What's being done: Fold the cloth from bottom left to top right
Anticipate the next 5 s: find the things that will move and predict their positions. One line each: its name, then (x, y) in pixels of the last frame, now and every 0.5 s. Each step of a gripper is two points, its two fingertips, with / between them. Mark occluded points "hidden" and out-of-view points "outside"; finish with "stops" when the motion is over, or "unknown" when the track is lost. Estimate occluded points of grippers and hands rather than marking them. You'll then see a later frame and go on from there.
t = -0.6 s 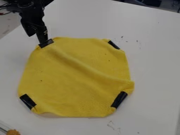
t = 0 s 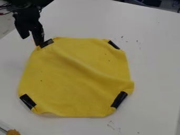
black robot gripper: (24, 38)/(39, 46) (12, 63)/(23, 68) (0, 87)/(7, 90) (0, 95)/(22, 97) (6, 107)/(28, 107) (12, 107)/(32, 107) (19, 96)/(34, 97) (26, 85)/(37, 86) (33, 74)/(39, 75) (54, 60)/(59, 61) (63, 60)/(73, 62)

